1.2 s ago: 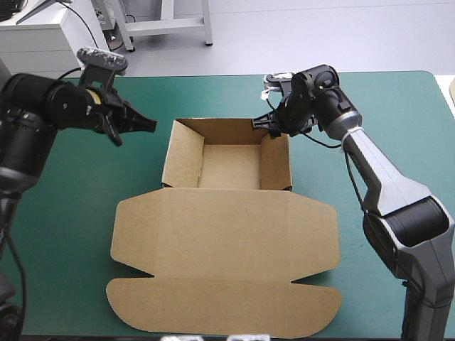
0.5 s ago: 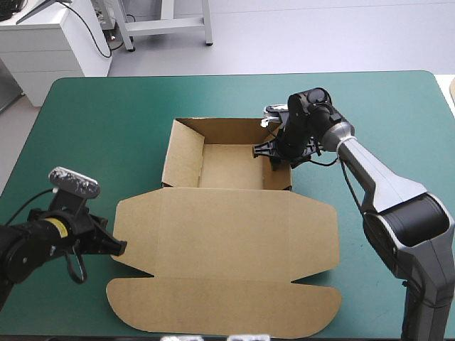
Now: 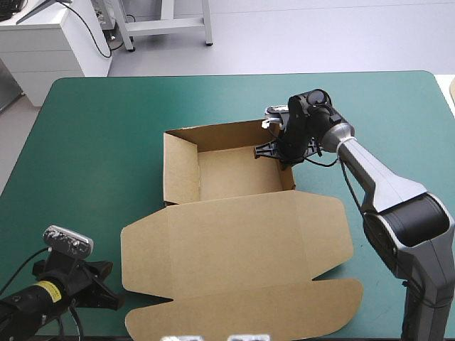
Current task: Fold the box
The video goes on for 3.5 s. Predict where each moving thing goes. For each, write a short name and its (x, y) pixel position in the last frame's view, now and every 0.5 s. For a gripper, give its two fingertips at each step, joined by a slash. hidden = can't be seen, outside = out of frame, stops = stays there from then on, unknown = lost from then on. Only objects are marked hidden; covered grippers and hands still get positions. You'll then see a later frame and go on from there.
brown cardboard box with lid flap: (237, 237) (261, 218) (333, 203) (391, 203) (403, 207) stops
left gripper: (110, 264)/(109, 271) (111, 273)/(109, 281) (111, 277)/(109, 284) (111, 277)/(109, 284) (111, 277)/(109, 284) (118, 279)/(116, 286) (120, 280)/(119, 287) (116, 278)/(114, 286)
right gripper: (282, 169)/(287, 168) (314, 157)/(319, 155) (399, 152)/(404, 151) outside outside outside (415, 229)/(433, 236) (399, 270)/(408, 273)

